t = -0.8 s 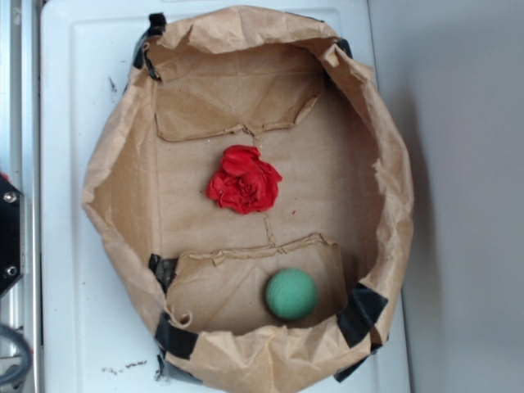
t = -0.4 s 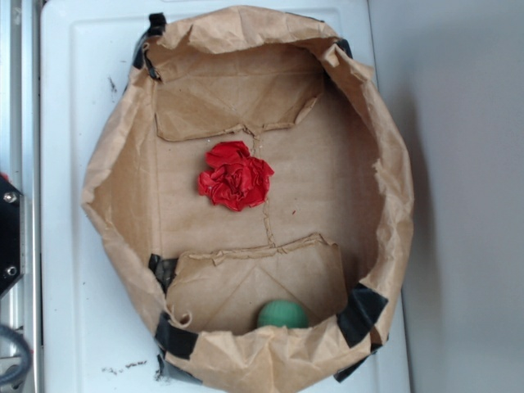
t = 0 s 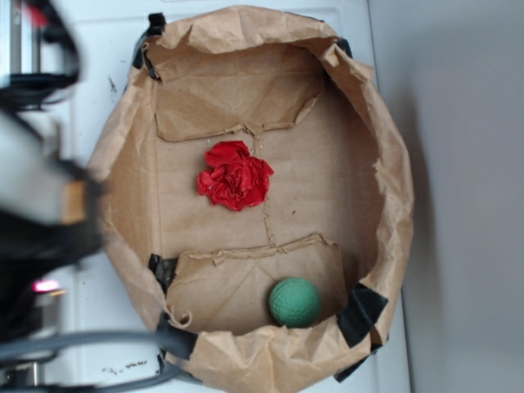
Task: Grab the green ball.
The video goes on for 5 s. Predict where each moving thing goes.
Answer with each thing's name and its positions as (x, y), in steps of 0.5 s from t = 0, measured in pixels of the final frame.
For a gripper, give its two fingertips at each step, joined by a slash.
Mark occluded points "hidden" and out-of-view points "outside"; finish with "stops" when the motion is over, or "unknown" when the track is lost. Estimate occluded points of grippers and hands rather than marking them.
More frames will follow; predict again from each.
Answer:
green dimpled ball: (295, 302) (297, 310) (296, 308) (296, 308) (296, 310) (292, 316) (284, 325) (284, 329) (291, 330) (297, 330) (300, 328)
robot's right gripper: (72, 170)/(66, 301) (199, 157)/(176, 274) (255, 122)/(202, 206) (276, 157)/(208, 211) (318, 212)/(252, 256) (336, 259)/(272, 300) (319, 279)/(260, 305) (328, 276)/(264, 302) (330, 271)/(261, 301) (327, 312)/(258, 334) (333, 333)/(287, 342)

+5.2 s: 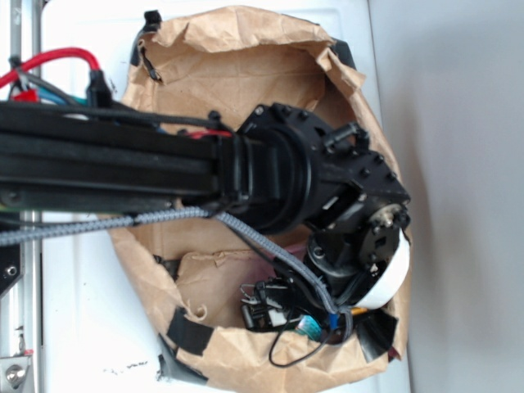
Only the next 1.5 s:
green dimpled ball: (300, 326) (293, 327) (257, 334) (242, 291)
robot's right gripper: (325, 338)/(287, 346) (317, 343)/(292, 349) (264, 334)/(241, 342) (254, 263)/(233, 281)

